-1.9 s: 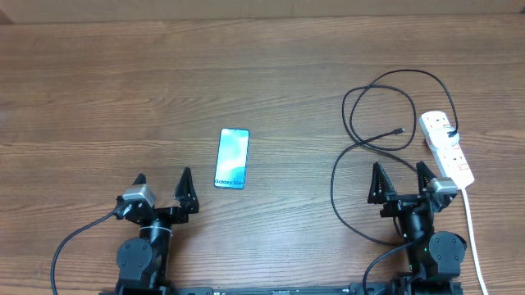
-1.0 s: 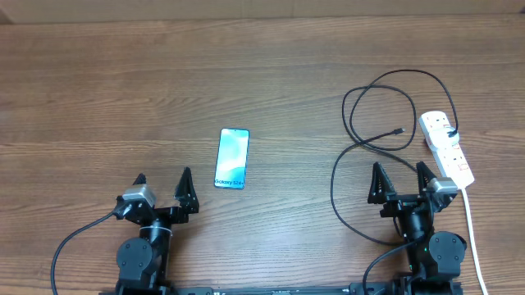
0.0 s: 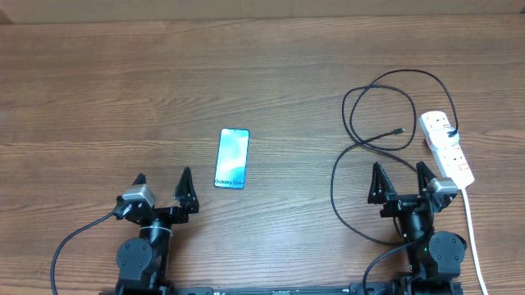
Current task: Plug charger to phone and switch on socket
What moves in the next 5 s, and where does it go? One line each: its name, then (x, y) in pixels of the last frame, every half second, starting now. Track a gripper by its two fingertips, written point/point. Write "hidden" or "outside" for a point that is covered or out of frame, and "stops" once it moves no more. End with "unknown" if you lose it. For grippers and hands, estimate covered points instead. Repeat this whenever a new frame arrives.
robot's left gripper: (141, 176)/(181, 171) (148, 175)/(188, 173) (150, 180)/(191, 179) (150, 160)/(193, 158) (170, 120)/(217, 122) (195, 130)/(237, 134) (202, 142)/(241, 146) (205, 150)/(241, 154) (206, 153)/(242, 156) (210, 156)/(246, 157) (210, 155)/(246, 156)

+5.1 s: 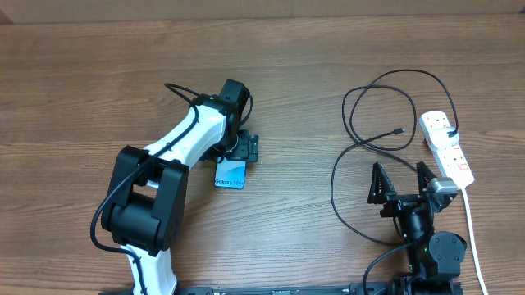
blue-screen smartphone: (232, 158) (232, 158) (232, 158) (232, 158) (231, 160) (231, 160) (236, 168) (245, 166) (258, 165) (269, 154) (275, 150)
robot's left gripper: (210, 155)/(246, 156) (211, 154)/(246, 154) (211, 155)/(242, 155) (211, 158)/(241, 158) (214, 158)/(238, 159) (215, 159)/(238, 159) (219, 166)/(242, 166) (229, 166)/(251, 164) (245, 168)/(265, 160) (262, 159)/(275, 145) (267, 157)/(279, 141)

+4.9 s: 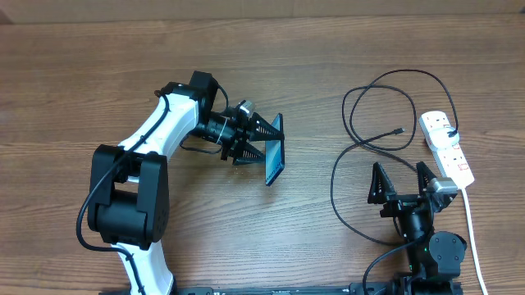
blue-screen smartphone: (275, 150) (275, 149) (277, 145) (278, 138) (279, 133) (280, 132) (278, 132) (276, 133) (274, 133) stops
robot's left gripper: (267, 157)/(279, 141) (268, 157)/(279, 140) (268, 157)/(279, 140) (271, 142)/(281, 125) (272, 141)/(282, 122) (272, 141)/(282, 121) (272, 141)/(282, 121) (270, 141)/(281, 122) (265, 142)/(277, 124) stops
robot's right gripper: (379, 165)/(419, 164) (379, 165)/(419, 164) (379, 165)/(419, 164) (379, 165)/(419, 164) (379, 165)/(419, 164) (379, 165)/(419, 164) (379, 165)/(419, 164) (379, 165)/(419, 164) (378, 165)/(418, 164) (365, 170)/(386, 169) (352, 181)/(369, 179)

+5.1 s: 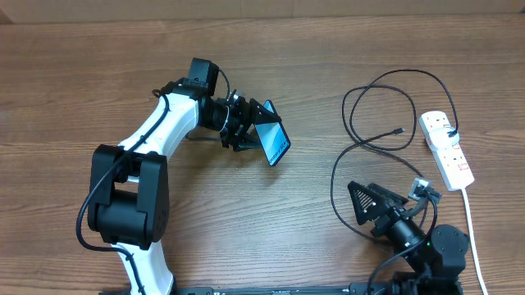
blue-screen smartphone: (272, 133) (272, 133) (272, 133) (272, 133) (273, 134) (274, 134) (274, 133) (276, 125) (277, 123) stops
robot's left gripper: (262, 141)/(274, 124) (261, 141)/(274, 124) (262, 141)/(274, 124) (263, 142)/(275, 124) (264, 142)/(276, 123) (265, 142)/(276, 123) (265, 142)/(277, 123) (268, 135)/(278, 114) (269, 131)/(278, 109) stops
robot's right gripper: (352, 185)/(371, 185) (364, 174)/(394, 183) (349, 156)/(374, 174) (334, 143)/(357, 168) (306, 161)/(339, 178) (298, 154)/(331, 167) (296, 142)/(328, 154) (297, 134)/(330, 146) (272, 127)/(305, 131) (272, 123)/(295, 126) (274, 121)/(292, 122)

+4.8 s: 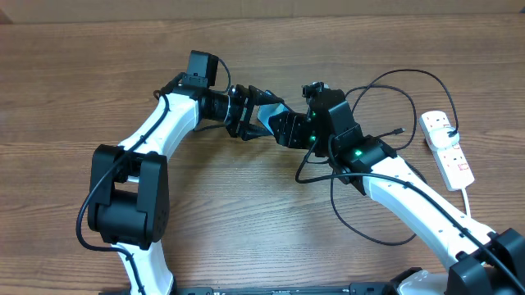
blue-screen smartphone: (278, 120) (278, 120) (281, 120) (280, 121) (287, 119) (305, 129) (336, 168) (310, 157) (284, 145) (269, 142) (263, 144)
robot's left gripper: (270, 129)/(278, 106) (270, 128)/(278, 105) (271, 129)/(279, 107) (271, 129)/(280, 106) (270, 121)/(285, 88) (241, 92)/(249, 68) (220, 65)/(232, 58) (153, 115)/(193, 102) (125, 178)/(161, 144) (169, 181)/(185, 137) (208, 163)/(216, 122)
robot's right gripper: (273, 121)/(295, 124) (272, 121)/(286, 122) (276, 124)/(282, 125) (281, 124)/(282, 125) (281, 120)/(281, 120) (317, 141)/(317, 141) (348, 178)/(348, 179) (313, 138)/(313, 138) (286, 147)/(286, 147) (283, 147)/(283, 147) (283, 141)/(283, 141)

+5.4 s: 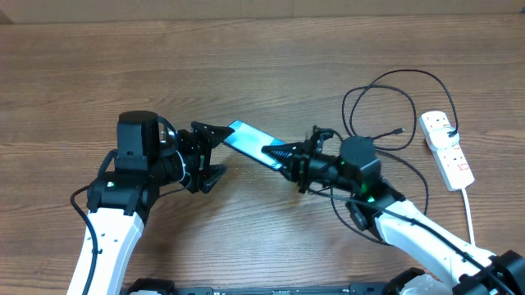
blue-screen smartphone: (258, 146) (248, 151) (244, 153) (244, 151) (240, 149) (233, 148) (229, 161) (240, 151) (251, 141) (261, 150) (269, 157)
robot's left gripper: (225, 166)/(230, 135) (228, 161)/(231, 142) (230, 151)/(232, 137) (238, 149)/(239, 143) (238, 145)/(238, 144) (223, 145)/(223, 145) (219, 157)/(219, 157) (226, 152)/(226, 152) (246, 136)/(246, 135) (266, 149)/(266, 149) (268, 152)/(268, 152)
robot's right gripper: (264, 152)/(264, 152) (248, 159)/(248, 159) (249, 160)/(249, 160) (250, 157)/(250, 157) (251, 154)/(251, 158) (250, 147)/(251, 182) (283, 143)/(301, 164) (342, 135)/(371, 163) (354, 135)/(383, 165) (352, 131)/(380, 161) (351, 130)/(380, 160)

